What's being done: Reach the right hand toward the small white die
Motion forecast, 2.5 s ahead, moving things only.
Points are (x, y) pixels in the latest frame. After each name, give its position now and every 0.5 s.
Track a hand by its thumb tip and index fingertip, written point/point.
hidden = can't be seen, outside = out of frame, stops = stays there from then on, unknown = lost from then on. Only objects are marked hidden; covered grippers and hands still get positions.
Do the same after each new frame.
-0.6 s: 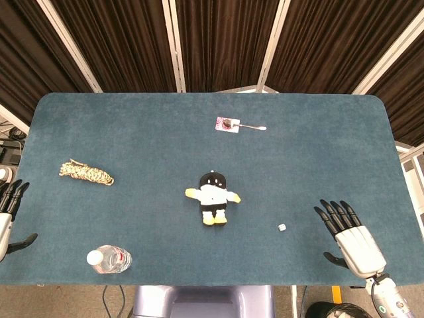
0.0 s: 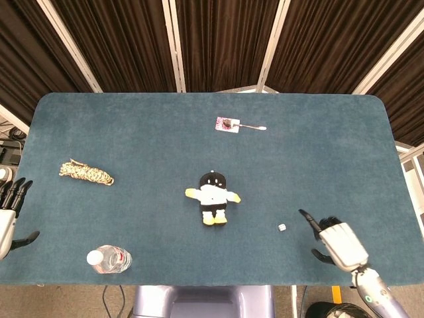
left robot hand: (38, 233)/(32, 182) (41, 231)/(36, 181) (43, 232)/(38, 181) (44, 233)/(40, 182) stops
right robot hand: (313, 250)/(300, 211) (297, 252)/(279, 228) (299, 251)/(281, 227) (302, 250)/(283, 227) (304, 248)/(286, 224) (309, 244)/(293, 219)

